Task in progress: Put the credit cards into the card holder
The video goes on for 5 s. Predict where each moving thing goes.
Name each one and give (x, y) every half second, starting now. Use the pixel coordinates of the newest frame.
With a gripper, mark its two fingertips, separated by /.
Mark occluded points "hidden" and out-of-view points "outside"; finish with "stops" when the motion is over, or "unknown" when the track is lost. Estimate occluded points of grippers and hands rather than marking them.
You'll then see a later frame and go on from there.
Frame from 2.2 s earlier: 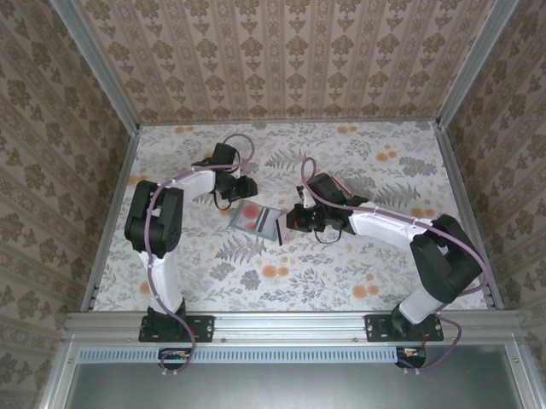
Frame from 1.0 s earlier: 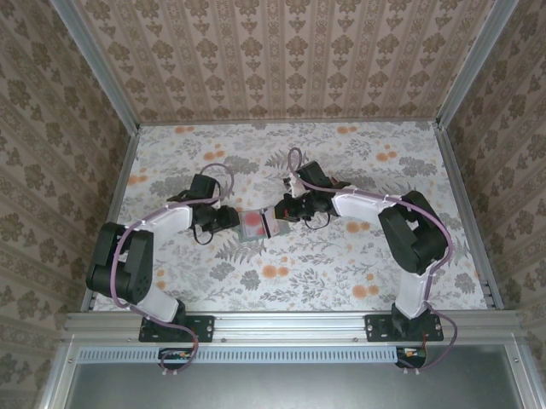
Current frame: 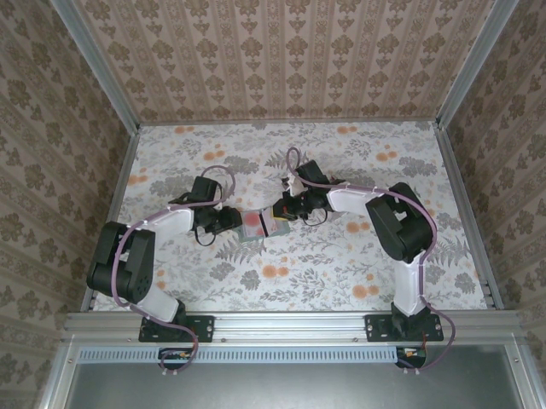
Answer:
white credit card with black stripe: (269, 222) (267, 222) (266, 221) (266, 220) (263, 221) (260, 221) (258, 222) (256, 223) (256, 223) (258, 224) (260, 224)
robot's left gripper: (230, 226)/(239, 223) (231, 228)/(239, 225) (232, 229)/(240, 226) (233, 229)/(240, 226) (233, 229)/(239, 227) (234, 229)/(239, 227) (235, 229)/(240, 227) (236, 229)/(240, 227) (236, 229)/(241, 227) (239, 229)/(239, 229) (242, 227)/(242, 227)
robot's right gripper: (271, 216)/(272, 216) (271, 216)/(271, 216) (270, 215)/(270, 215) (269, 214)/(270, 214) (269, 215)/(270, 215) (267, 216)/(268, 216) (261, 219)/(261, 219) (256, 219)/(260, 220) (271, 204)/(279, 204) (283, 211)/(292, 211) (285, 214)/(296, 217)

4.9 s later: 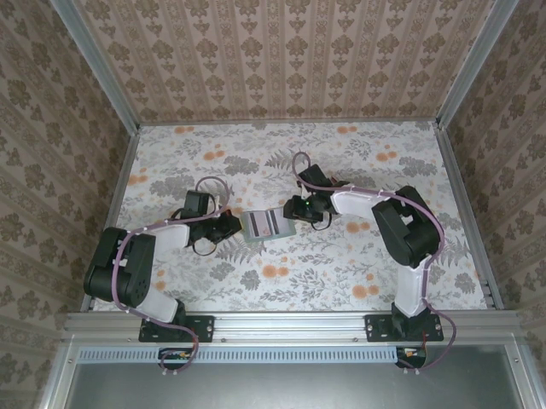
green card holder: (268, 224) (265, 225) (262, 226) (259, 227) (259, 227) (258, 226) (258, 226) (258, 222) (257, 218) (260, 217) (263, 216)
robot's left gripper: (241, 227)/(241, 227) (241, 227)/(241, 227) (244, 230)/(244, 230) (243, 231)/(245, 230) (236, 243)/(242, 239) (236, 207)/(241, 205) (257, 191)/(260, 189) (256, 206)/(259, 204) (245, 214)/(248, 212) (257, 225)/(261, 224) (252, 218)/(257, 217)
robot's right gripper: (286, 215)/(297, 218) (277, 212)/(287, 216) (253, 212)/(263, 215) (252, 221)/(262, 224) (252, 222)/(263, 223) (256, 220)/(263, 221) (268, 218)/(272, 219) (263, 245)/(266, 245) (271, 228)/(274, 229) (271, 192)/(275, 193) (282, 197)/(288, 197)

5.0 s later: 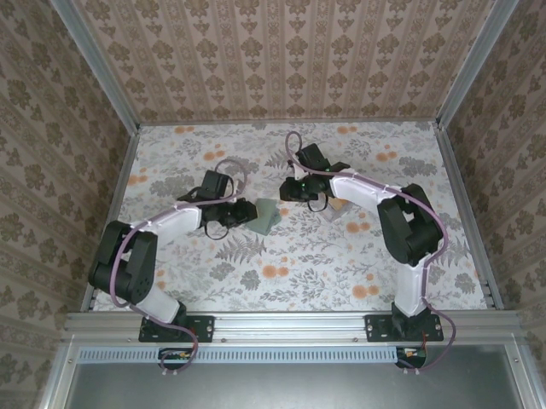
robot's left gripper: (252, 218)/(256, 216) (253, 214)/(258, 212) (254, 213)/(259, 211) (257, 215)/(261, 213) (257, 217)/(262, 215) (259, 215)/(263, 213) (257, 215)/(261, 213) (258, 215)/(262, 213) (253, 216)/(259, 214) (247, 217)/(253, 215) (261, 226)/(267, 223)
robot's right gripper: (282, 197)/(288, 197) (276, 213)/(284, 211) (277, 218)/(285, 217) (277, 217)/(280, 216) (279, 215)/(279, 215) (277, 216)/(278, 215) (278, 216)/(278, 215) (272, 211)/(273, 210) (274, 213)/(282, 211) (284, 219)/(289, 219) (287, 225)/(292, 225)

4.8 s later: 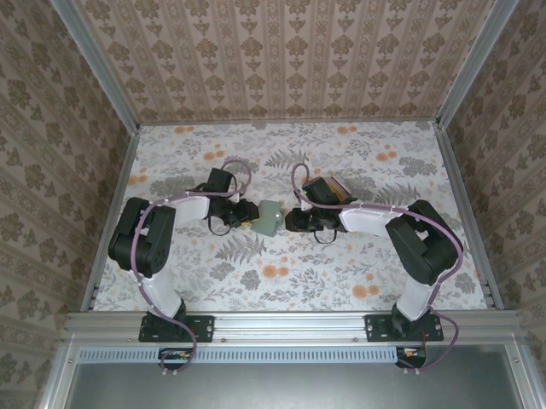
green card holder: (268, 218) (279, 221) (285, 222) stops
robot's left gripper: (252, 221)/(258, 218) (271, 232)/(277, 229) (272, 233)/(278, 229) (249, 221)/(255, 217) (244, 226)/(250, 223) (244, 226)/(250, 223) (244, 227)/(250, 223) (250, 229)/(257, 226) (263, 228)/(270, 225) (266, 229)/(273, 226) (268, 228)/(275, 225)
robot's right gripper: (287, 225)/(292, 225) (294, 225)/(300, 225) (296, 212)/(305, 211) (285, 211)/(294, 207) (286, 213)/(296, 209) (287, 214)/(296, 210) (292, 211)/(294, 210) (298, 212)/(299, 212) (289, 217)/(289, 216) (290, 220)/(290, 220) (285, 217)/(285, 217)

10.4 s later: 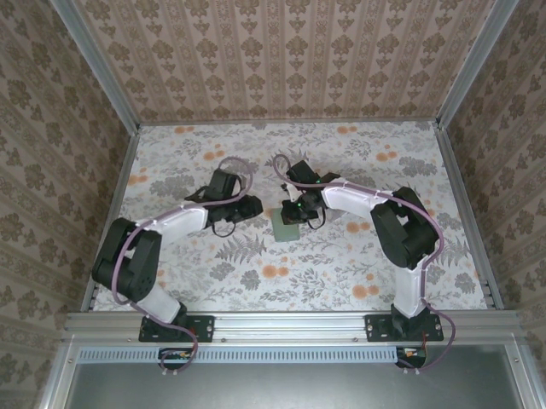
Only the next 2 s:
robot's left gripper: (252, 212)/(260, 210) (211, 196)/(222, 192) (165, 209)/(193, 196) (154, 211)/(185, 203) (151, 208)/(181, 202)
robot's right gripper: (286, 221)/(288, 221) (285, 216)/(294, 214) (298, 197)/(316, 191) (357, 180)/(389, 182) (375, 186)/(407, 190)

